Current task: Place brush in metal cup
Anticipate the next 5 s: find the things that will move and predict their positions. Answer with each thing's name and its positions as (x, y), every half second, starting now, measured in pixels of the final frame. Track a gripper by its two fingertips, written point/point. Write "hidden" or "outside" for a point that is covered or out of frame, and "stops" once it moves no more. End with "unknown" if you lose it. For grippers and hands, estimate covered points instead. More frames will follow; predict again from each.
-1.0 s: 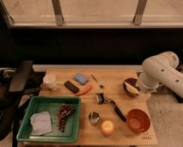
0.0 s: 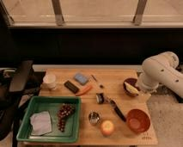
robot's right gripper: (141, 103)/(137, 86) (141, 103)/(137, 86) (141, 103)/(137, 86) (141, 103)/(137, 86) (126, 104)/(122, 87) (117, 105)/(118, 90) (116, 106)/(118, 91) (108, 113)/(110, 99) (109, 114)/(111, 99) (110, 113)/(113, 99) (111, 109)/(113, 103)

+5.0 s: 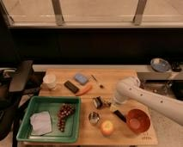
dish brush with black handle: (110, 108) (110, 110) (106, 106) (102, 103) (102, 102) (108, 104) (108, 107) (108, 110) (108, 113) (107, 113) (106, 114)
robot's right gripper: (111, 109)/(113, 103) (112, 108)/(112, 107) (109, 104)/(110, 103) (103, 101)/(103, 100) (103, 99)/(103, 98) (108, 102)/(108, 100) (110, 106)/(109, 105) (110, 108)/(109, 107) (109, 114)/(107, 105) (110, 119)/(104, 100) (110, 119)/(104, 100)

